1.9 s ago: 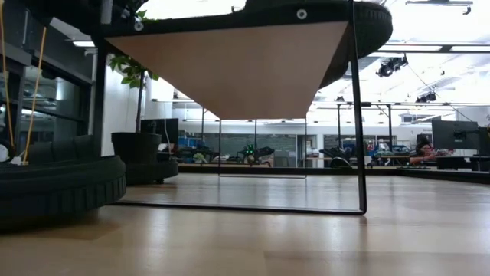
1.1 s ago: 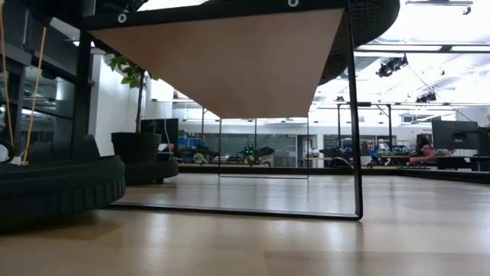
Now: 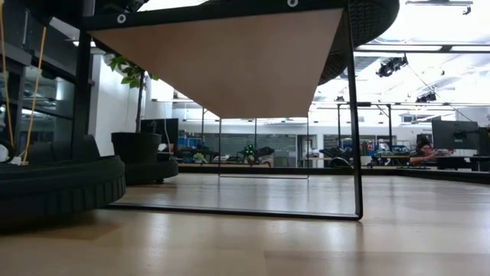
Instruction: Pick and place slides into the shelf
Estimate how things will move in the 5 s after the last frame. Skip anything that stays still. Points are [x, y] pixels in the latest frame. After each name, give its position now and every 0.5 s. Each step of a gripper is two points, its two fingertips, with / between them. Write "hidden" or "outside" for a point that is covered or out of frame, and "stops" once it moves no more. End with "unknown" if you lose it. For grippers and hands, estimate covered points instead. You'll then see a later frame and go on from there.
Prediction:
wooden shelf with black metal frame: [228, 81] [229, 81] [228, 81] [228, 81] [228, 81] [228, 81] [228, 81] [227, 80] [225, 79] [215, 79] [208, 79]
black slide with textured sole: [302, 15] [303, 15] [302, 15] [302, 15] [302, 15] [302, 15] [302, 15] [299, 9] [296, 6] [296, 9] [297, 11]

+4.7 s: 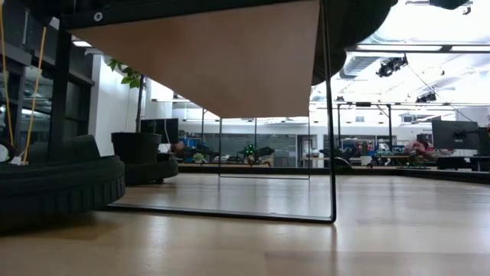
wooden shelf with black metal frame: [211, 79] [206, 79] [201, 79] [195, 79] [189, 78] [180, 78] [171, 78] [157, 77] [151, 76] stops
black slide with textured sole: [296, 12] [297, 11] [296, 11] [282, 11] [268, 11] [250, 11] [231, 12] [201, 12] [190, 12] stops
black slide with textured sole: [279, 56] [277, 56] [274, 56] [270, 56] [266, 55] [261, 55] [255, 54] [243, 51] [238, 51] stops
right gripper: [329, 19]/[325, 2] [325, 23]/[321, 3] [319, 26]/[315, 4] [306, 23]/[302, 3] [292, 20]/[289, 3] [277, 19]/[273, 2] [259, 19]/[255, 2] [234, 21]/[230, 4] [226, 19]/[222, 2] [234, 23]/[230, 6] [243, 34]/[239, 16]

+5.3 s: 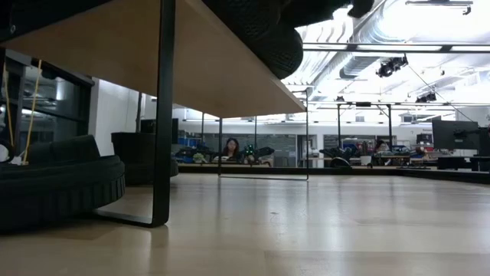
right gripper: [249, 40]/[245, 21] [253, 48]/[249, 29] [253, 47]/[249, 30] [251, 37]/[248, 23] [250, 24]/[247, 12] [251, 21]/[248, 9] [257, 21]/[253, 8] [267, 25]/[263, 10] [272, 34]/[268, 18] [272, 47]/[269, 30] [269, 54]/[267, 37]

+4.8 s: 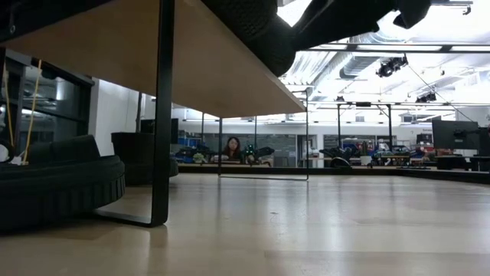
black slide with textured sole: [232, 49] [231, 48] [232, 49] [233, 50] [233, 50] [234, 44] [234, 37] [234, 29] hidden hidden hidden
right gripper: [272, 55]/[269, 37] [265, 53]/[263, 37] [264, 54]/[262, 39] [264, 56]/[262, 41] [264, 58]/[262, 44] [264, 46]/[262, 33] [264, 32]/[262, 19] [264, 17]/[262, 5] outside outside outside

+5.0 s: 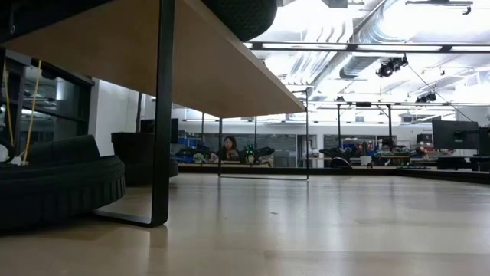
wooden shelf with black metal frame: [150, 76] [150, 76] [150, 76] [150, 76] [150, 76] [150, 76] [150, 76] [151, 76] [155, 77] [168, 79] [225, 79]
black slide with textured sole: [188, 12] [188, 12] [188, 12] [188, 12] [188, 12] [188, 12] [188, 12] [188, 12] [193, 14] [207, 17] [266, 18]
right gripper: outside outside [289, 29]/[286, 24] [281, 54]/[276, 49] [268, 78]/[260, 74] [249, 76]/[233, 69] [247, 75]/[232, 67] [245, 73]/[230, 65] [245, 74]/[230, 66] [247, 75]/[232, 67] [260, 71]/[245, 64]

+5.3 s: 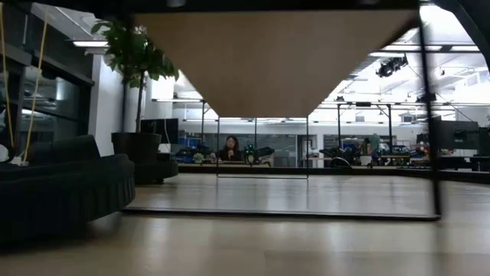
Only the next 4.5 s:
wooden shelf with black metal frame: [272, 78] [286, 78] [266, 81] [250, 84] stops
black slide with textured sole: [310, 18] [318, 18] [296, 21] [277, 24] [275, 27] stops
left gripper: outside outside outside outside outside outside [150, 18]/[157, 29] [152, 30]/[160, 41] [157, 35]/[165, 46] [172, 41]/[179, 52]

